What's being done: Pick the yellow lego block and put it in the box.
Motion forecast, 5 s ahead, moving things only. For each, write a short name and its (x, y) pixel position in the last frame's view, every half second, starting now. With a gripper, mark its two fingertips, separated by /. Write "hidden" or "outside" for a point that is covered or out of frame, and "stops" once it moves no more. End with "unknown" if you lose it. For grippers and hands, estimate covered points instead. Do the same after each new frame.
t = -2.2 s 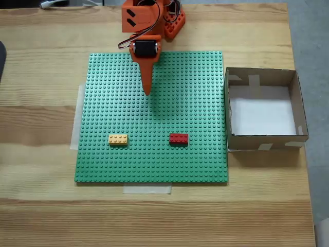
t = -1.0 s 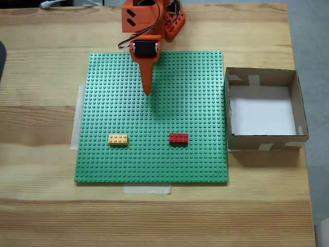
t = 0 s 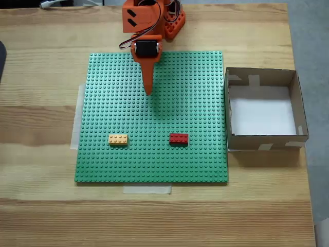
orange robot gripper: (149, 95)/(149, 93) (151, 92)/(151, 90) (137, 95)/(137, 93) (119, 100)/(120, 97) (102, 105)/(103, 101) (91, 112)/(98, 96) (96, 118)/(103, 98) (105, 124)/(109, 104) (114, 130)/(116, 109) (110, 136)/(114, 117) (110, 139)/(113, 122)

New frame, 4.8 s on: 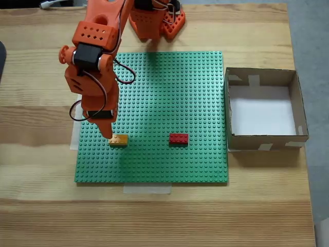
yellow lego block: (118, 139) (118, 139) (118, 139) (118, 139) (118, 139) (118, 139) (118, 139) (118, 139) (118, 139) (117, 130) (122, 117)
orange robot gripper: (109, 138)/(113, 120) (111, 140)/(114, 123) (112, 142)/(115, 127) (113, 145)/(115, 130) (112, 147)/(115, 131) (111, 149)/(114, 132) (111, 151)/(114, 133) (108, 154)/(112, 135) (107, 147)/(111, 135) (105, 137)/(109, 126) (110, 126)/(113, 114)

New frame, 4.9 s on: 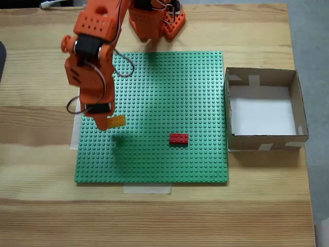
yellow lego block: (116, 122) (148, 100) (181, 77) (226, 51) (252, 50) (260, 65) (262, 81) (259, 95) (255, 112) (254, 119) (253, 121)
orange robot gripper: (103, 130)/(107, 118) (137, 109)/(138, 98) (171, 88)/(169, 77) (220, 64)/(212, 59) (249, 63)/(239, 59) (256, 79)/(246, 74) (257, 95)/(247, 89) (258, 105)/(245, 97) (263, 112)/(245, 101) (253, 108)/(235, 98) (233, 96)/(219, 90)

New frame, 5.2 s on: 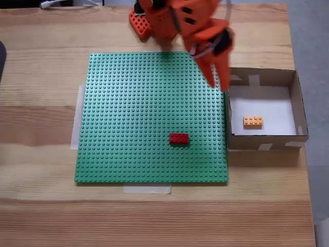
orange robot gripper: (225, 91)/(213, 87) (181, 93)/(175, 90) (137, 95)/(137, 93) (137, 97)/(137, 95) (145, 98)/(145, 96) (147, 96)/(147, 94) stops

